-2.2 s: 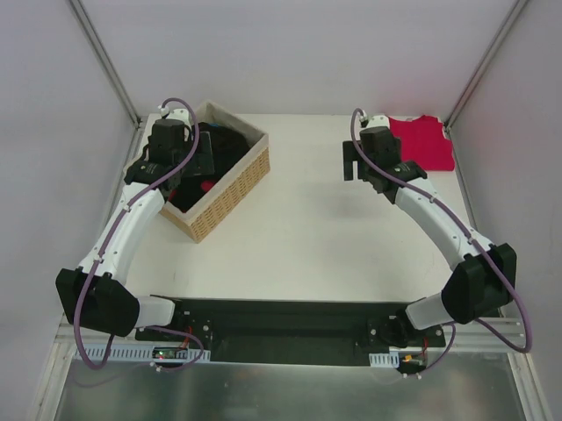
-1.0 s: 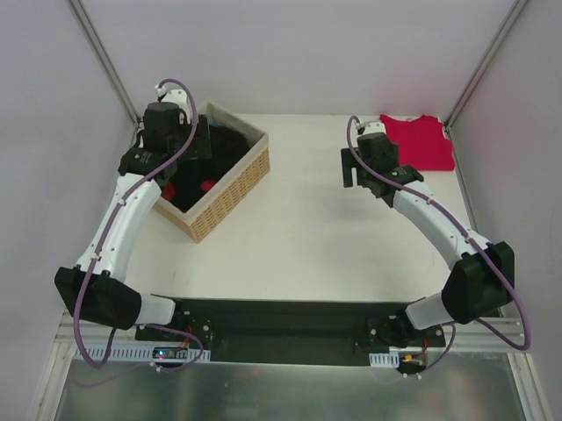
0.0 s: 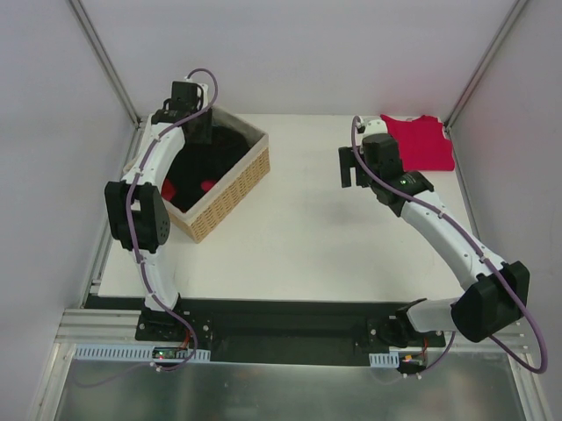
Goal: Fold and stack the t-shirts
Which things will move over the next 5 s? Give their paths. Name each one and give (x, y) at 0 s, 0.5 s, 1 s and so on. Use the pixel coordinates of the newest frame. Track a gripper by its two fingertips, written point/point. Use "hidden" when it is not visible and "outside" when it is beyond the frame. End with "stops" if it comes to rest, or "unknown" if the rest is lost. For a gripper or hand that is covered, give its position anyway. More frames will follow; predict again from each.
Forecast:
wicker basket: (204, 171) (204, 171) (204, 171) (204, 171) (204, 171) (204, 171) (204, 159) (199, 153) (189, 170) (185, 182) (182, 192)
black t-shirt with daisy print: (203, 163) (203, 163) (203, 163) (203, 163) (203, 163) (203, 163) (202, 151) (198, 145) (189, 162) (186, 175) (183, 187)
robot's left gripper: (195, 138)/(208, 139) (187, 140)/(216, 143) (187, 129)/(217, 132) (188, 127)/(217, 130) (160, 108)/(194, 113) (156, 133)/(186, 136) (162, 147)/(165, 147) (156, 151)/(158, 151) (144, 177)/(146, 176) (145, 189)/(148, 189) (142, 189)/(144, 189)
robot's right gripper: (346, 173)/(379, 167) (347, 172)/(379, 167) (345, 173)/(377, 167) (344, 173)/(377, 167) (340, 174)/(372, 168) (339, 176)/(371, 169) (338, 178)/(370, 171) (335, 179)/(367, 171) (328, 183)/(359, 174) (323, 186)/(355, 176) (322, 191)/(352, 181)

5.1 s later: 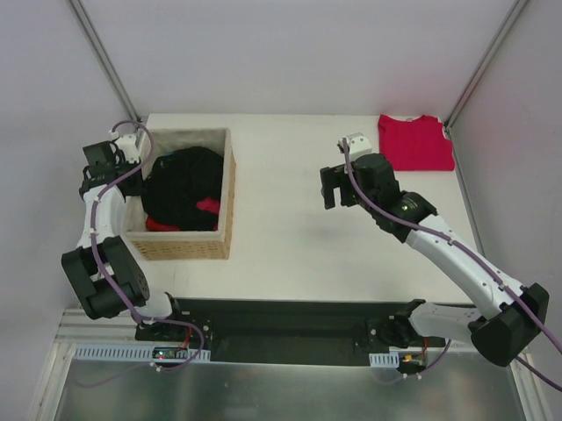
wicker basket: (182, 194) (179, 191) (177, 189) (174, 186) (176, 186) (176, 186) (176, 186) (176, 186) (176, 186) (173, 184) (170, 183)
black t-shirt with daisy print: (183, 189) (179, 186) (176, 183) (172, 181) (174, 181) (174, 181) (174, 181) (174, 181) (174, 181) (172, 179) (169, 177)
robot's left gripper: (139, 188)/(141, 187) (120, 190)/(122, 190) (96, 195)/(120, 191) (119, 176)/(153, 172) (138, 148)/(175, 148) (190, 162)/(222, 164) (190, 157)/(220, 153) (181, 149)/(208, 139) (195, 154)/(222, 150) (204, 168)/(230, 168) (212, 175)/(214, 175)
robot's right gripper: (322, 191)/(353, 181) (320, 190)/(350, 180) (318, 189)/(349, 179) (315, 191)/(345, 180) (304, 189)/(334, 177) (308, 189)/(338, 176) (310, 189)/(341, 176) (306, 192)/(336, 178) (306, 193)/(335, 179) (305, 194)/(334, 180) (306, 198)/(335, 183)

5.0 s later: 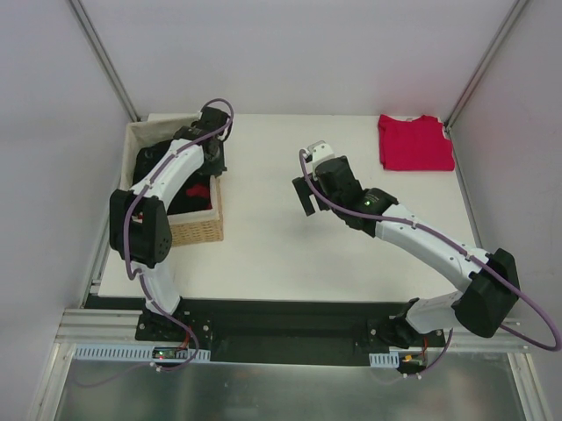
wicker basket: (170, 182) (159, 192) (143, 211) (137, 218) stops
black t-shirt with daisy print: (169, 177) (160, 187) (144, 206) (138, 213) stops
robot's left gripper: (213, 175)/(215, 175) (200, 190)/(202, 190) (180, 207)/(183, 207) (175, 213)/(177, 212) (174, 215)/(177, 215) (174, 216)/(176, 216) (153, 216)/(187, 224) (138, 181)/(174, 186) (142, 180)/(175, 174) (136, 191)/(167, 179) (150, 193)/(152, 193)
robot's right gripper: (306, 198)/(335, 183) (305, 199)/(333, 184) (301, 202)/(330, 186) (299, 202)/(327, 186) (298, 202)/(326, 186) (296, 203)/(324, 187) (295, 203)/(323, 187) (295, 203)/(323, 187) (300, 208)/(327, 192) stops

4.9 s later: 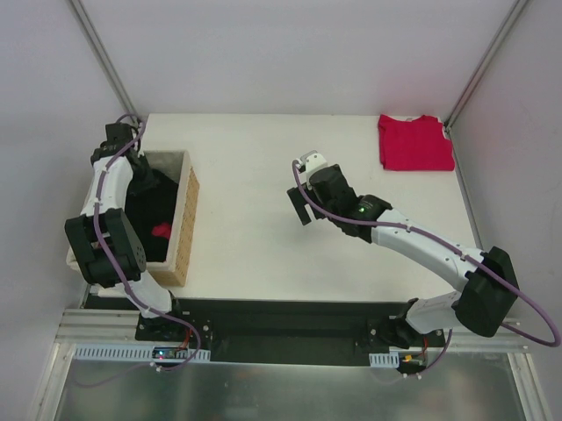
black t-shirt with daisy print: (135, 216) (141, 188) (165, 150) (217, 164) (248, 189) stops
robot's left gripper: (149, 193)/(153, 191) (139, 173)/(140, 173) (171, 96)/(172, 95) (282, 111)/(283, 111) (279, 184)/(301, 187) (202, 94)/(241, 104) (161, 169)/(196, 173) (156, 173)/(191, 174) (179, 142)/(206, 142) (177, 151)/(203, 150) (185, 151)/(186, 151)
robot's right gripper: (301, 207)/(329, 192) (301, 209)/(329, 193) (299, 210)/(327, 194) (302, 208)/(330, 192) (307, 208)/(336, 193) (290, 189)/(318, 173) (255, 153)/(280, 135) (257, 157)/(282, 141) (263, 173)/(288, 155) (266, 179)/(291, 159) (265, 181)/(290, 160)

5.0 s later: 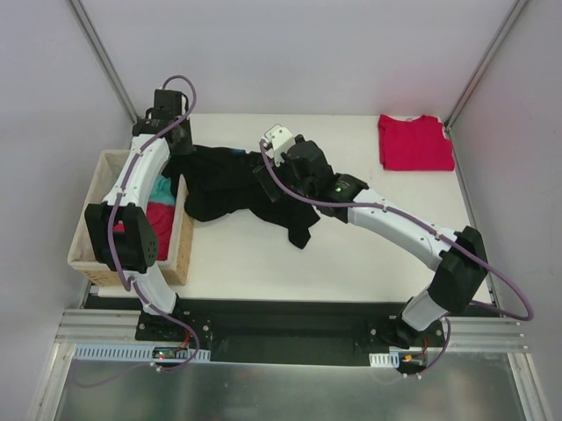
black t-shirt with daisy print: (245, 188) (240, 184) (250, 177) (268, 181) (275, 187) stops
robot's left gripper: (185, 151)/(186, 151) (176, 145)/(178, 145) (224, 119)/(225, 120) (265, 149)/(266, 149) (242, 168)/(271, 177) (188, 143)/(225, 140) (197, 163)/(230, 164) (233, 159)/(248, 162) (265, 183)/(293, 194) (225, 168)/(255, 176) (247, 183)/(274, 191)
robot's right gripper: (265, 181)/(290, 160) (262, 184)/(287, 162) (264, 183)/(290, 162) (280, 178)/(308, 159) (301, 184)/(329, 168) (316, 165)/(348, 153) (313, 166)/(343, 154) (316, 175)/(345, 164) (320, 174)/(348, 165) (298, 176)/(325, 167) (348, 153)/(378, 154)

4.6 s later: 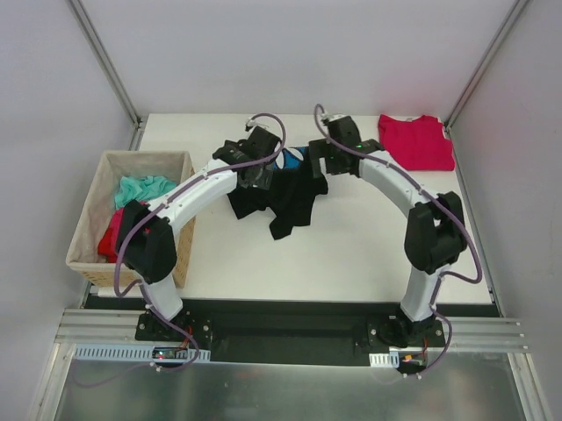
black t-shirt with daisy print: (275, 187) (275, 187) (276, 187) (276, 187) (266, 163) (242, 169) (245, 178) (324, 195) (338, 195) (298, 208) (281, 213)
robot's left gripper: (227, 173)/(257, 180) (256, 184)/(282, 192) (258, 194)/(280, 201) (269, 195)/(270, 196) (256, 108)/(257, 109) (198, 94)/(199, 93) (252, 107)/(253, 107) (325, 123)/(326, 124) (348, 135)/(349, 135) (236, 155)/(243, 156) (231, 163)/(264, 167)
robot's right gripper: (317, 171)/(345, 166) (347, 153)/(378, 153) (347, 154)/(377, 155) (346, 155)/(376, 155) (339, 157)/(369, 156) (310, 170)/(339, 162) (317, 165)/(347, 158) (350, 158)/(383, 158) (383, 151)/(416, 159) (372, 155)/(405, 162) (341, 157)/(373, 155)

